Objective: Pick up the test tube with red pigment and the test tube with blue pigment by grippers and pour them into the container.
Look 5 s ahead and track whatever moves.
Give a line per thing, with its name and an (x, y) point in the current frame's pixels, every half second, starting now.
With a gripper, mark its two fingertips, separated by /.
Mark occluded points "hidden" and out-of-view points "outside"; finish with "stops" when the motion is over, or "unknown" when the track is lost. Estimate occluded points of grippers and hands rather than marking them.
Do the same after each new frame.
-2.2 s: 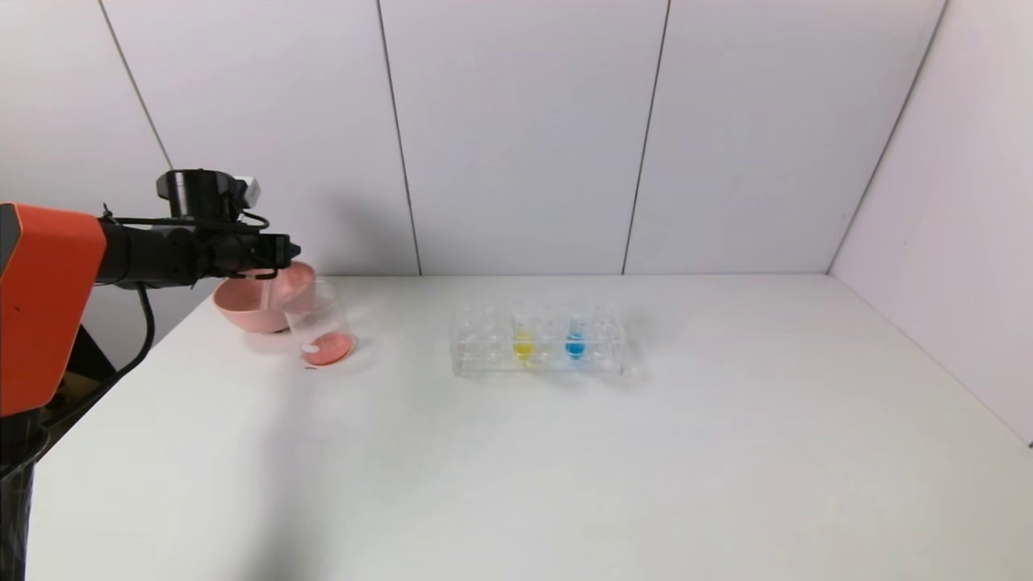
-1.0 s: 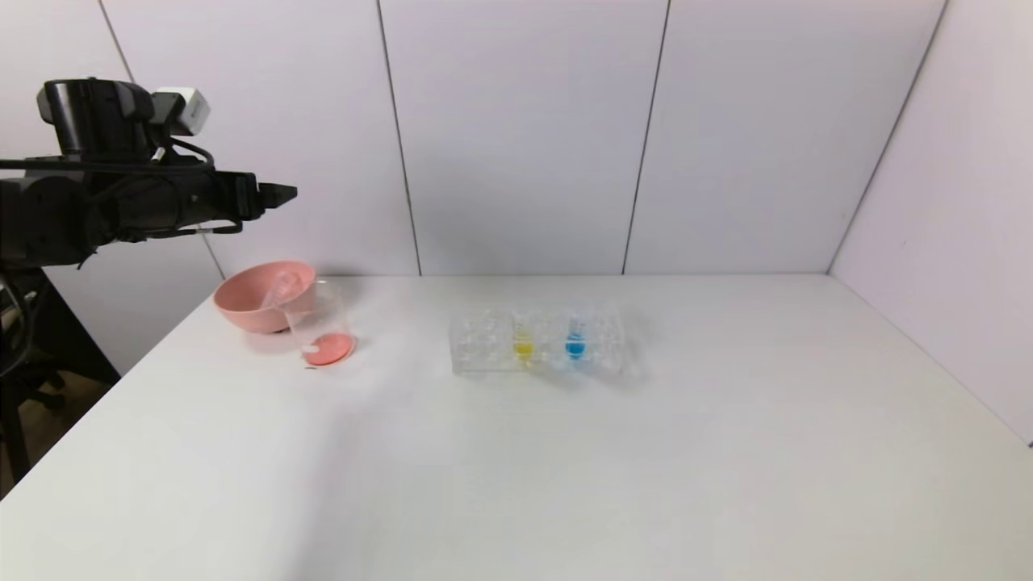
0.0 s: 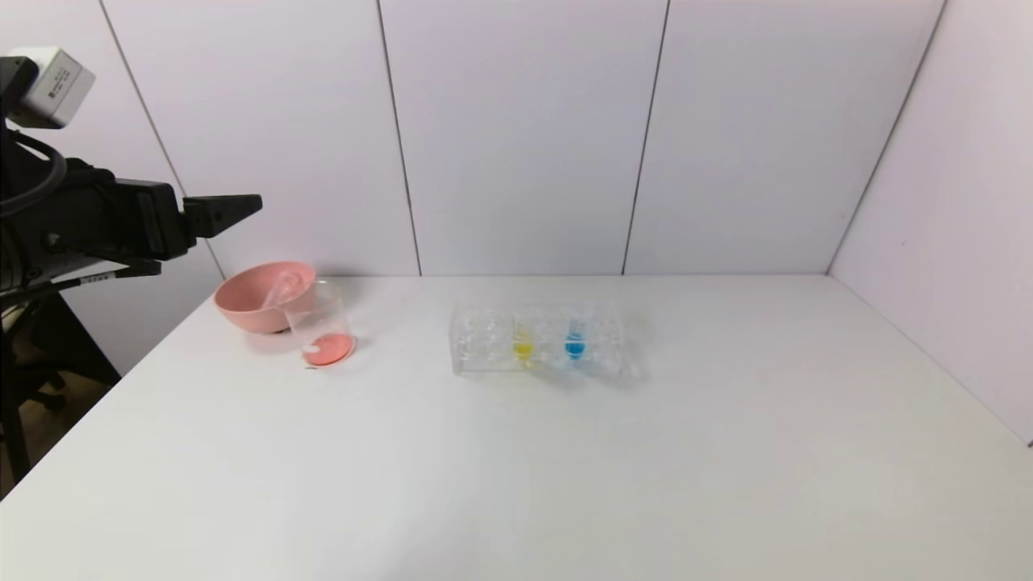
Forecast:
robot's left gripper: (159, 192)/(251, 200) (208, 238)/(295, 256) (271, 259)/(352, 289) (317, 285)/(394, 323) (401, 294)/(476, 339) (478, 315)/(550, 360) (530, 328)/(600, 368) (561, 329)/(635, 360) (564, 321)/(636, 345) (566, 315)/(637, 336) (562, 311)/(632, 330)

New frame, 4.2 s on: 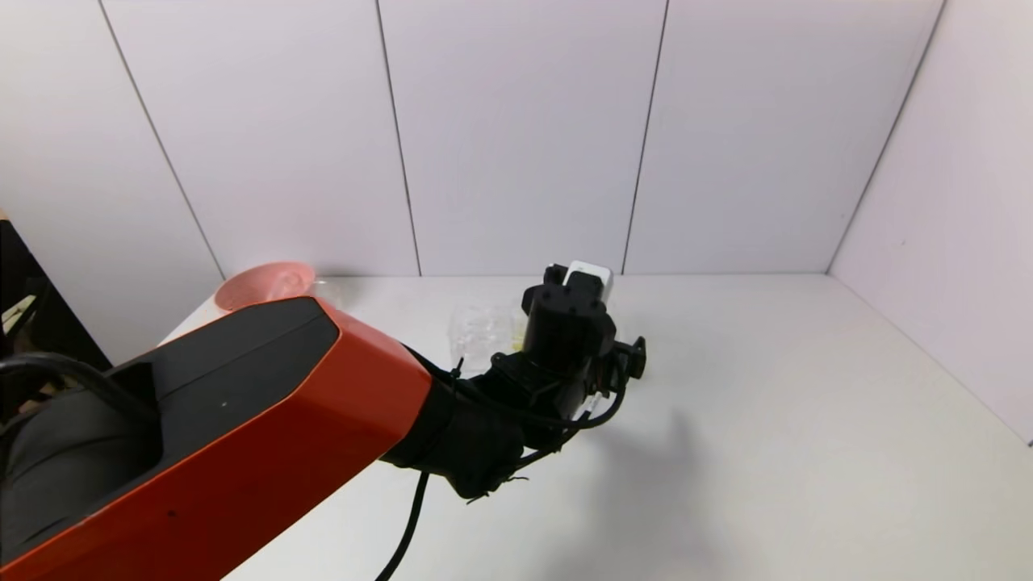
robot's left gripper: (564, 318)/(636, 340) (564, 313)/(634, 333) (562, 311)/(632, 330) (562, 310)/(632, 328) (560, 305)/(629, 322) (559, 301)/(628, 317) (559, 303)/(627, 320) (579, 309)/(604, 315) (584, 311)/(600, 314) (584, 309)/(600, 313) (585, 298)/(601, 302)

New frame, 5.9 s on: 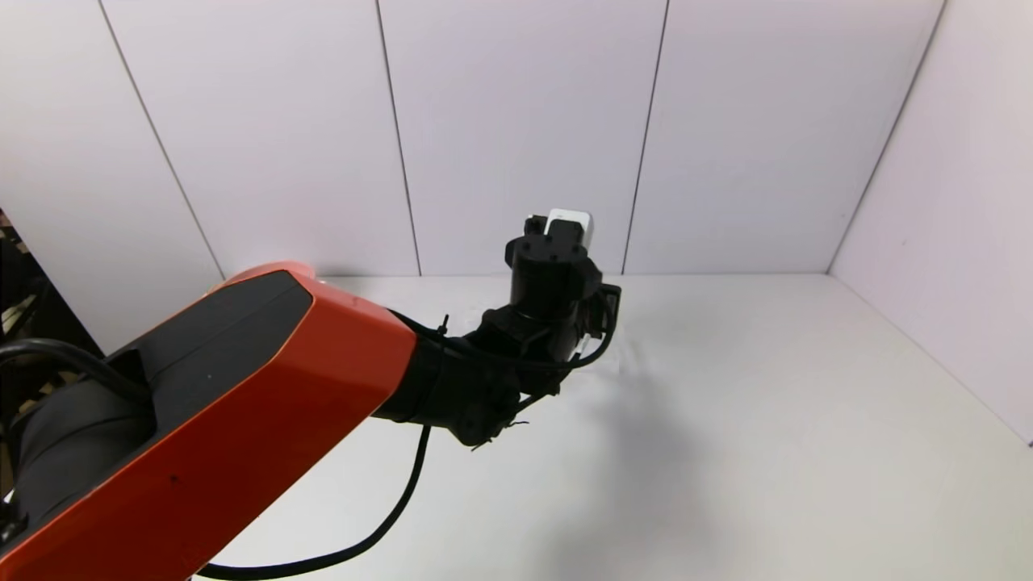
test tube with blue liquid: hidden hidden hidden (524, 207) (458, 178) (376, 175) (298, 179) (246, 193) (228, 200) (209, 208) (202, 222)
robot's left gripper: (580, 272)/(597, 275) (578, 247)/(596, 250) (560, 215)/(579, 217) (525, 174)/(545, 176) (447, 144)/(467, 145) (361, 136)/(381, 136) (275, 147)/(295, 147) (217, 168)/(237, 168) (202, 176)/(222, 176) (193, 181)/(212, 180) (194, 195)/(214, 195)

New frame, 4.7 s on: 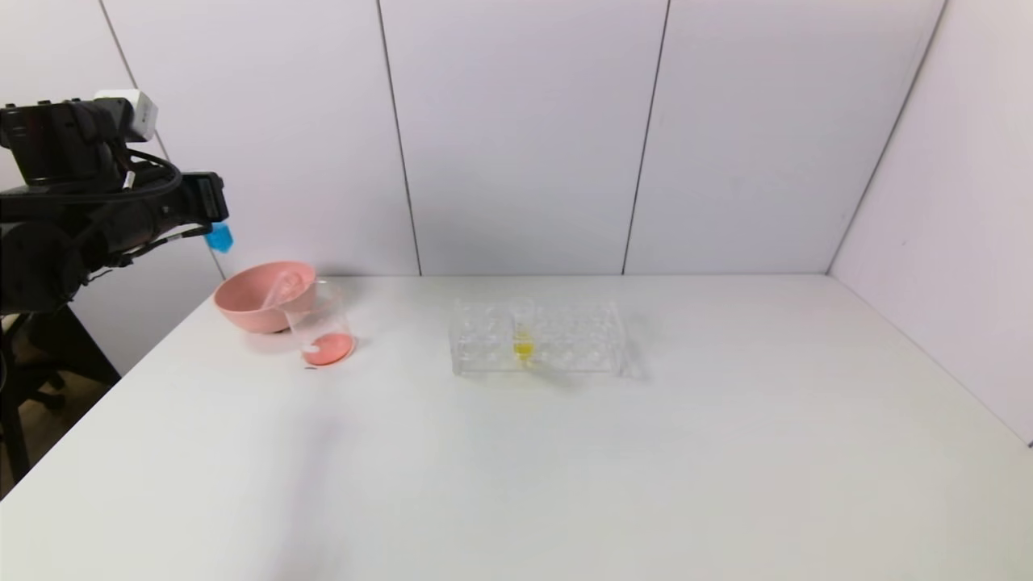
test tube with blue liquid: (210, 211) (198, 227) (197, 226) (205, 239) (210, 243) (216, 238) (226, 235) (234, 235) (242, 237) (240, 240) (232, 240)
robot's left gripper: (195, 186)/(214, 185) (190, 197)/(210, 198) (193, 200)/(212, 201) (204, 214)/(222, 215) (207, 218)/(226, 220) (220, 213)/(237, 214) (228, 210)/(245, 212) (238, 210)/(252, 215) (251, 205)/(264, 212) (248, 211)/(258, 220) (244, 216)/(253, 227)

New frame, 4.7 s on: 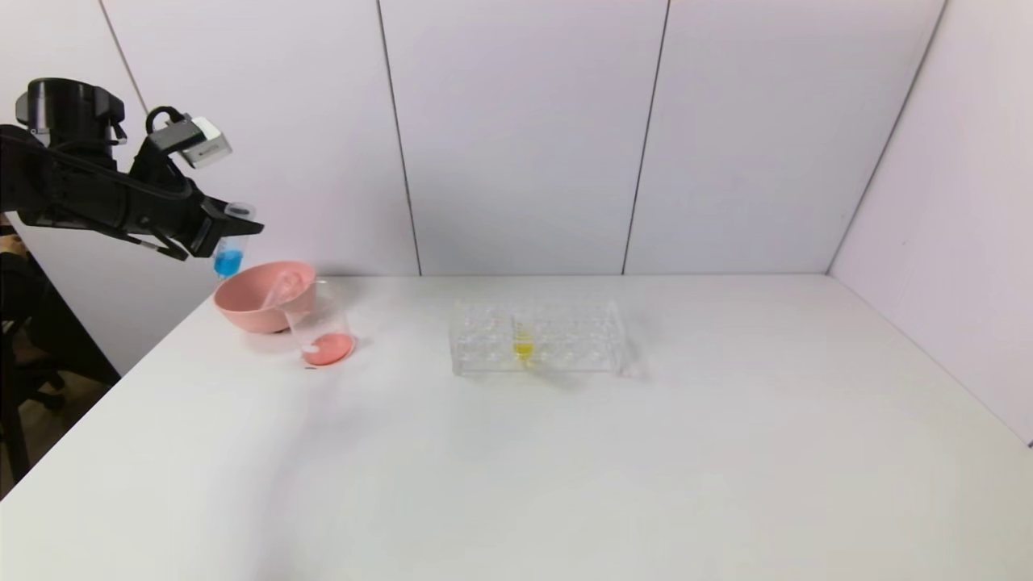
test tube with blue liquid: (234, 240) (230, 240) (229, 240) (234, 238) (237, 237) (237, 237) (236, 238) (235, 241) (234, 243) (230, 256) (227, 268)
robot's left gripper: (244, 216)/(254, 226) (246, 217)/(254, 229) (247, 221)/(253, 235) (256, 218)/(260, 232) (257, 222)/(260, 237) (259, 224)/(260, 241) (259, 225)/(260, 242) (260, 229)/(261, 245) (258, 230)/(258, 247) (256, 242)/(255, 258) (256, 257)/(255, 272)

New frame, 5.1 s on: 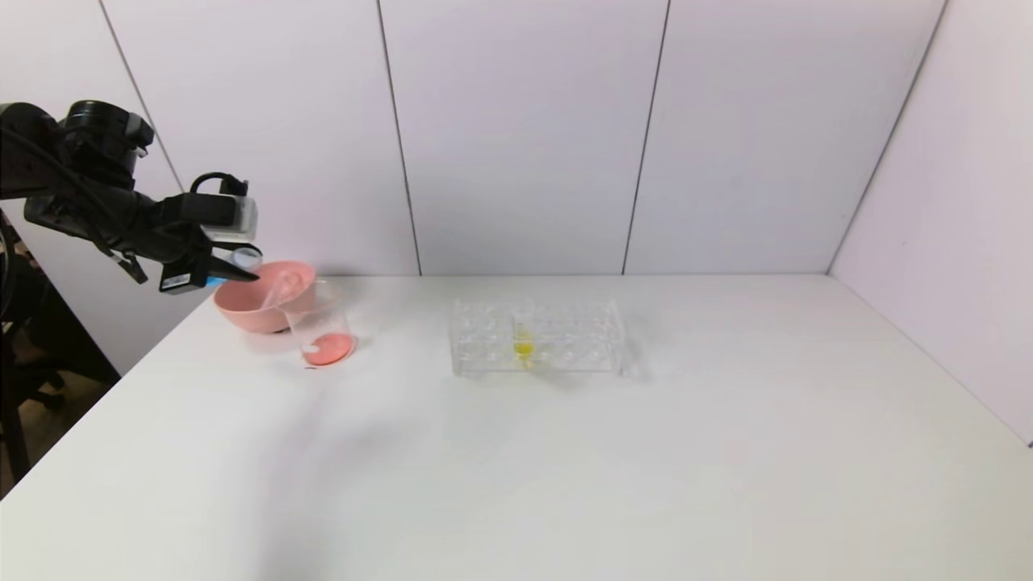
test tube with blue liquid: (226, 271) (218, 279) (211, 286) (207, 287) (209, 291) (214, 290) (220, 288) (224, 288) (229, 287) (237, 287) (243, 286)
robot's left gripper: (253, 257)/(251, 273) (242, 265)/(240, 281) (237, 275)/(233, 291) (234, 275)/(230, 291) (236, 279)/(232, 295) (236, 291)/(232, 307) (245, 283)/(241, 298) (250, 282)/(247, 298) (253, 282)/(250, 298) (262, 281)/(259, 296) (265, 281)/(262, 296)

